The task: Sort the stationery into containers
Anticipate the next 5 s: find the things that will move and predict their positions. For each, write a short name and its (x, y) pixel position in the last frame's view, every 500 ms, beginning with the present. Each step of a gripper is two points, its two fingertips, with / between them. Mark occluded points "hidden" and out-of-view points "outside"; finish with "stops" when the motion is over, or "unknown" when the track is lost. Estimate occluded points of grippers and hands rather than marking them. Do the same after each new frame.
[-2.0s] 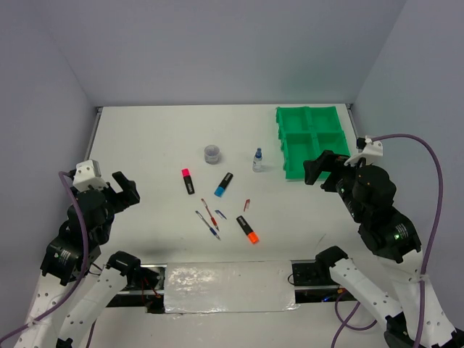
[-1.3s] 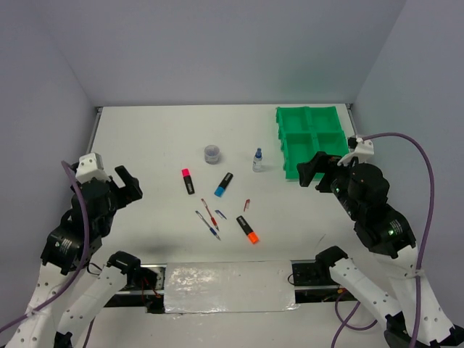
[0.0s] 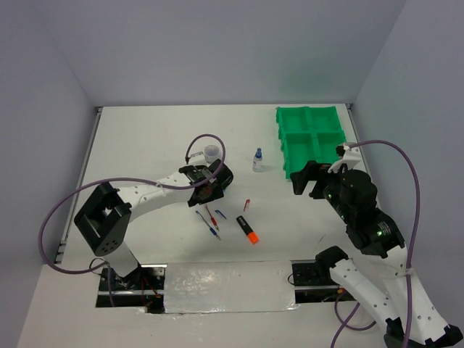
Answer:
red pen: (210, 215) (210, 215) (210, 215) (210, 215) (210, 215) (210, 211) (211, 198) (193, 180) (163, 181) (154, 182) (149, 183)
robot's left gripper: (195, 200)/(214, 194) (199, 205)/(214, 199) (200, 207)/(212, 203) (201, 210)/(209, 207) (206, 208)/(207, 208) (206, 208)/(207, 207) (207, 190)/(208, 189) (188, 169)/(189, 168) (154, 167)/(155, 166) (146, 174)/(148, 173) (146, 174)/(148, 174)
robot's right gripper: (291, 173)/(316, 173) (291, 174)/(315, 174) (289, 175)/(314, 175) (288, 175)/(313, 175) (288, 175)/(313, 174) (287, 175)/(311, 175) (286, 175)/(310, 175) (280, 175)/(303, 176) (245, 192)/(268, 193) (240, 189)/(262, 193) (242, 193)/(262, 191)

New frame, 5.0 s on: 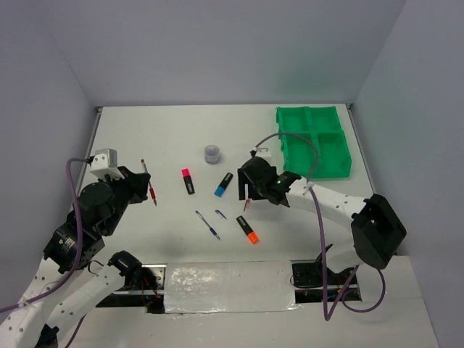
red pen: (149, 183) (148, 183) (146, 183) (143, 184) stops
robot's left gripper: (146, 174)/(148, 174) (147, 174)/(149, 174) (142, 174)/(144, 174) (140, 176)/(141, 175) (137, 176)/(139, 176) stops
robot's right gripper: (242, 193)/(262, 191) (253, 202)/(257, 177) (252, 210)/(248, 187) (251, 204)/(246, 192) (250, 212)/(245, 203) (248, 210)/(243, 200) (231, 171)/(245, 149) (254, 189)/(276, 187) (254, 209)/(267, 208) (253, 209)/(261, 208) (249, 206)/(249, 206)

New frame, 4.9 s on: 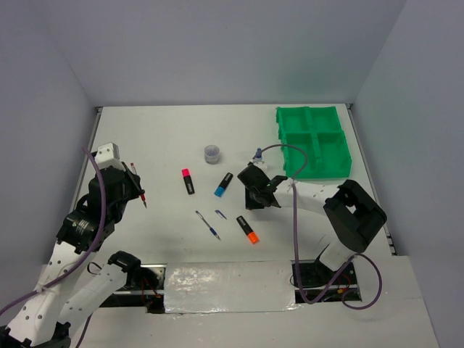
red pen: (139, 185) (142, 185) (142, 186) (142, 186) (143, 186) (162, 174) (186, 170) (201, 168) stops
red pen cap: hidden hidden hidden hidden hidden (255, 199) (232, 204) (213, 206) (212, 204) stops
robot's left gripper: (135, 177)/(137, 176) (138, 177)/(139, 177) (138, 177)/(140, 177) (138, 177)/(140, 177) (138, 177)/(140, 177) (162, 165)/(163, 165) (193, 150)/(193, 150) (196, 159)/(197, 159) stops
robot's right gripper: (251, 206)/(251, 206) (252, 209)/(252, 209) (246, 202)/(250, 202) (249, 202)/(250, 202) (252, 201)/(252, 201) (257, 202)/(257, 202) (224, 224)/(224, 224) (215, 207)/(215, 207) (212, 205)/(212, 205) stops

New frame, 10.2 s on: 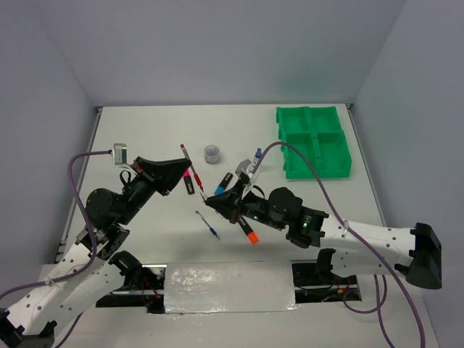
red pen: (193, 169) (193, 169) (193, 170) (194, 171) (194, 171) (194, 170) (193, 170) (192, 170) (190, 169) (189, 159) (205, 145)
red pen cap: (204, 198) (203, 196) (203, 194) (202, 191) (202, 190) (202, 188) (202, 188) (202, 187) (202, 186) (200, 177) (212, 164)
robot's left gripper: (189, 160)/(189, 160) (188, 160)/(189, 160) (189, 160)/(190, 161) (189, 162)/(190, 162) (190, 163)/(191, 163) (190, 163)/(191, 163) (190, 163)/(190, 163) (189, 162)/(190, 163) (187, 163)/(188, 163) (187, 166)/(194, 169) (179, 164)/(194, 169)
robot's right gripper: (207, 199)/(207, 199) (207, 199)/(207, 199) (205, 197)/(205, 197) (205, 192)/(205, 192) (205, 191)/(205, 191) (205, 189)/(205, 189) (205, 188)/(205, 188) (205, 186)/(205, 186) (205, 185)/(205, 185) (202, 180)/(202, 180) (208, 169)/(208, 169)

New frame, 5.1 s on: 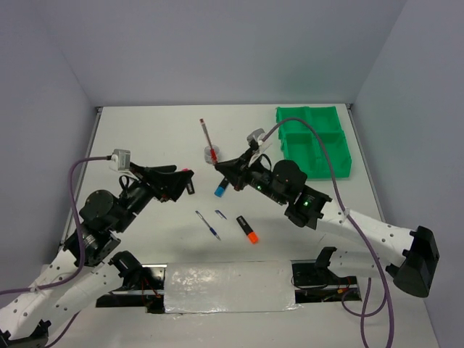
red pen: (209, 142) (277, 134) (305, 140) (299, 147) (297, 154) stops
red pen cap: (215, 161) (277, 151) (302, 154) (295, 159) (293, 164) stops
robot's left gripper: (175, 166)/(192, 170) (145, 181)/(169, 187) (143, 188)/(168, 195) (143, 189)/(167, 196) (143, 189)/(167, 196) (140, 188)/(166, 192) (149, 203)/(173, 193) (138, 201)/(163, 194) (143, 200)/(169, 197) (145, 196)/(169, 198) (137, 197)/(160, 199)
robot's right gripper: (217, 164)/(217, 164) (288, 151)/(288, 151) (302, 157)/(302, 157) (296, 160)/(296, 160) (290, 158)/(299, 162) (287, 141)/(304, 147) (239, 188)/(255, 180) (214, 212)/(227, 198) (215, 213)/(224, 200) (225, 223)/(224, 204) (210, 212)/(215, 203)

